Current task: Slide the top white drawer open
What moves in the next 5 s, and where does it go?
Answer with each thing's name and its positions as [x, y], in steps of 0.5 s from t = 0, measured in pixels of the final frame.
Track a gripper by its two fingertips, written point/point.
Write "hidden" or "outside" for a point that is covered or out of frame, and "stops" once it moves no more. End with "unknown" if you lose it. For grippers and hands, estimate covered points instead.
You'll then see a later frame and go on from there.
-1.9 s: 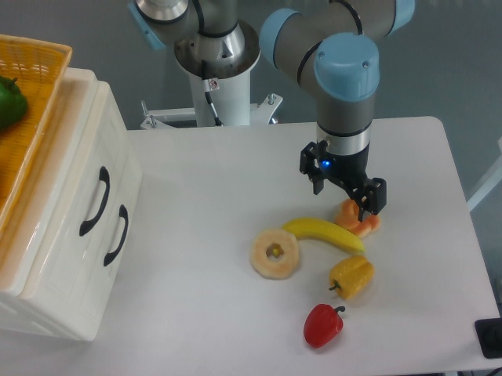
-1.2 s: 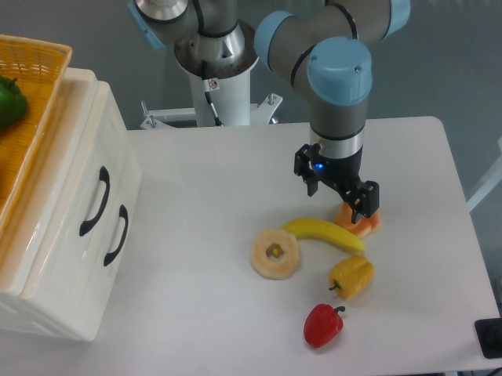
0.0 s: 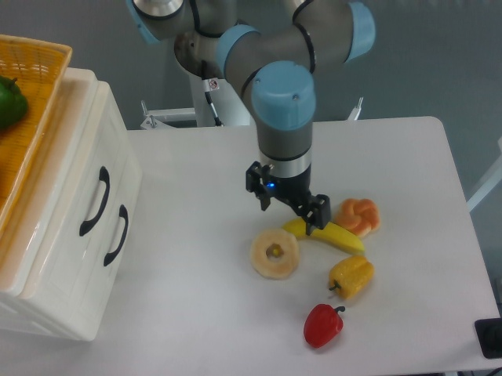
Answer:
gripper: [307, 231]/[266, 209] [272, 237]/[230, 217] [230, 238]/[186, 225] [202, 235]/[155, 223] [184, 229]/[136, 216] [173, 223]/[123, 214] [165, 213]/[116, 206] [161, 214]/[110, 205] [155, 214]/[104, 205] [153, 214]/[102, 204] [150, 213]/[100, 203]

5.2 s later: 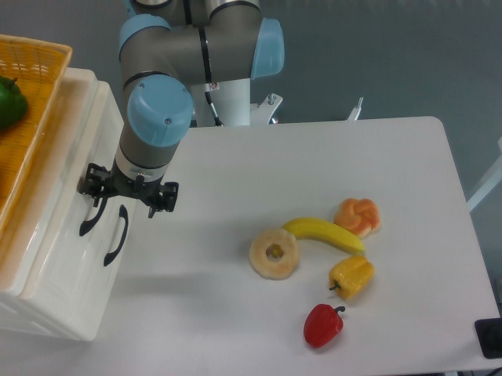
white drawer with black handle: [74, 199] [74, 199] [74, 199] [74, 199] [75, 199] [77, 199] [79, 200] [81, 201] [83, 201] [85, 201] [88, 202]
gripper: [149, 213]/[100, 203] [147, 214]/[98, 203] [148, 214]/[98, 204] [149, 216]/[99, 206] [151, 217]/[101, 207] [154, 218]/[105, 208] [162, 220]/[113, 211] [164, 220]/[115, 210] [172, 218]/[123, 208] [173, 218]/[124, 208] [179, 218]/[130, 208]

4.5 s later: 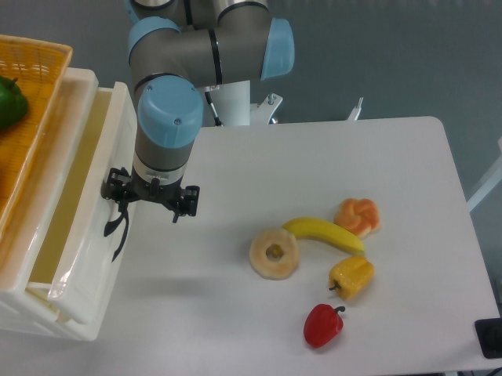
white drawer with black handle: [85, 201] [88, 202] [92, 203] [96, 204] [100, 204] [104, 205] [107, 205] stops
gripper: [173, 218]/[124, 208] [179, 218]/[130, 208] [191, 220]/[141, 211] [201, 221]/[152, 212] [210, 223]/[161, 212] [218, 224]/[169, 213] [223, 224]/[174, 214] [227, 224]/[178, 214] stops

